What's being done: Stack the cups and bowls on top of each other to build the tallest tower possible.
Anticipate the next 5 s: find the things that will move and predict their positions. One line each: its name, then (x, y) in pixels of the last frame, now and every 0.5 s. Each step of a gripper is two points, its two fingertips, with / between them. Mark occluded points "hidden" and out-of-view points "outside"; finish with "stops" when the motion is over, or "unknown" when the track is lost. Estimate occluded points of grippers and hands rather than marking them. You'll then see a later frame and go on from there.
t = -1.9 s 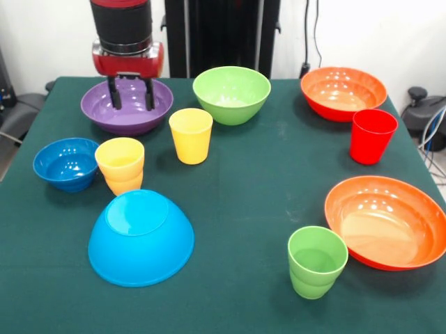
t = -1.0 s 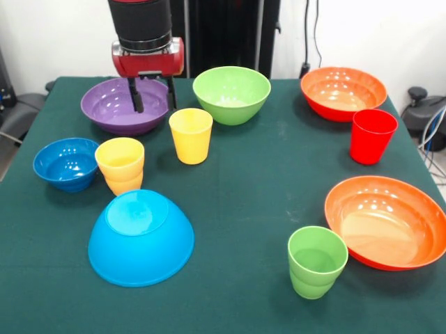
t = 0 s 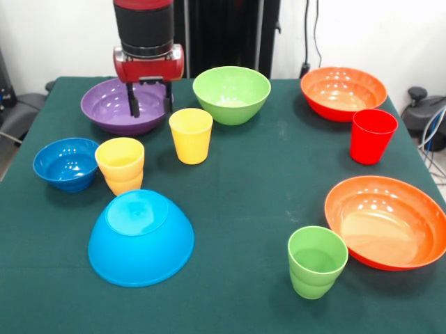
smooth yellow cup: (191, 136) (191, 136) (191, 136) (189, 139) (183, 142) (178, 144) (175, 138) (163, 124) (142, 110) (148, 111) (126, 107)
gripper: (166, 113)/(141, 114) (176, 128)/(153, 131) (185, 151)/(163, 154) (183, 154)/(161, 157) (170, 153)/(148, 155) (162, 154)/(162, 154) (162, 153)/(162, 153) (149, 130)/(149, 130) (121, 114)/(121, 114) (130, 118)/(130, 118) (110, 112)/(110, 112)

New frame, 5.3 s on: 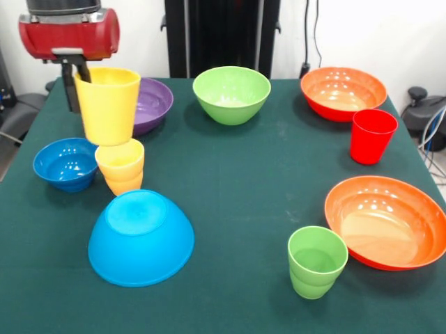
smooth yellow cup: (107, 105) (106, 133) (114, 142) (117, 150) (125, 165) (129, 174) (126, 177) (122, 185) (123, 198) (124, 206) (124, 206)
large light blue bowl: (141, 239) (141, 239) (141, 239) (141, 239) (141, 239) (141, 239) (141, 239) (141, 239) (140, 242) (139, 249) (139, 249)
gripper: (86, 111)/(86, 111) (77, 137)/(77, 137) (95, 151)/(95, 151) (95, 154)/(95, 154) (105, 171)/(105, 171) (112, 182)/(112, 182) (111, 183)/(111, 183) (101, 190)/(101, 190) (102, 211)/(102, 211) (103, 220)/(103, 220) (104, 220)/(104, 220)

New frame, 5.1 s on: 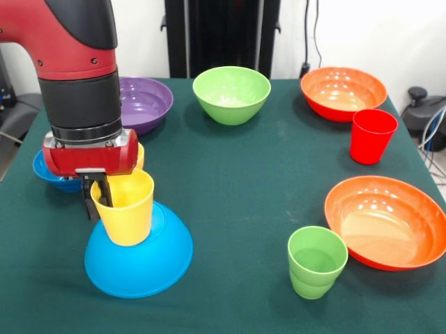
smooth yellow cup: (124, 206) (125, 204) (126, 201) (129, 197) (68, 198) (13, 218) hidden hidden hidden hidden hidden
gripper: (104, 220)/(104, 220) (109, 219)/(102, 219) (114, 220)/(84, 219) (112, 210)/(82, 210) (112, 160)/(81, 159) (96, 126)/(62, 123) (98, 127)/(64, 125) (132, 158)/(100, 157) (166, 173)/(137, 174) (166, 172)/(139, 173) (160, 159)/(133, 159)

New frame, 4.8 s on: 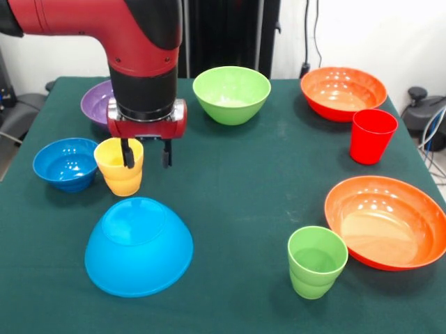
ribbed yellow cup: (121, 165) (121, 165) (121, 165) (129, 163) (140, 159) (134, 156) (124, 155) (111, 140) (81, 126) (63, 141) (73, 159)
gripper: (164, 168)/(137, 168) (157, 148)/(130, 148) (157, 145)/(129, 145) (168, 155)/(143, 155) (174, 157)/(151, 158) (158, 157)/(153, 157) (147, 152)/(147, 152) (137, 135)/(137, 135) (106, 115)/(106, 115) (92, 130)/(92, 130) (96, 160)/(96, 160)

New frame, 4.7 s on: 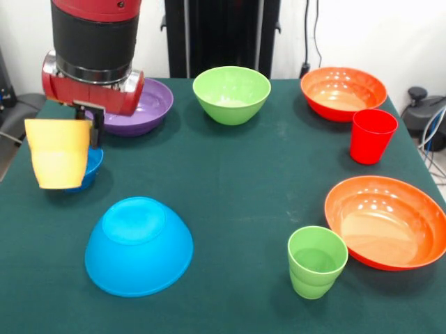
ribbed yellow cup: (59, 152) (83, 163) (108, 169) (119, 180) (124, 198) (131, 200) (137, 187) (133, 182) (127, 188) stops
gripper: (90, 146)/(90, 146) (109, 163)/(109, 163) (147, 157)/(147, 157) (151, 172)/(151, 172) (152, 192)/(152, 192) (164, 199)/(164, 199) (167, 176)/(167, 176) (162, 173)/(162, 173) (156, 181)/(156, 181) (156, 188)/(156, 188) (154, 189)/(154, 189)

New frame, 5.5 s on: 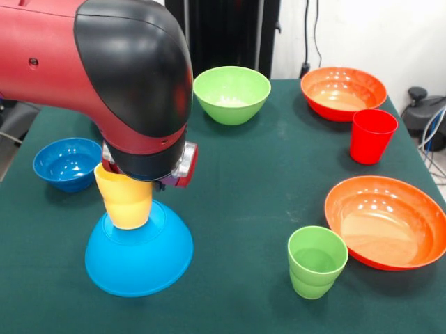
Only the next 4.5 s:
ribbed yellow cup: (125, 193) (123, 198) (121, 204) (117, 201) stops
gripper: (153, 189)/(153, 189) (151, 194)/(151, 194) (158, 196)/(144, 193) (166, 198)/(136, 191) (167, 186)/(136, 179) (163, 145)/(128, 137) (155, 151)/(119, 145) (177, 163)/(145, 161) (216, 131)/(189, 132) (217, 125)/(190, 126)

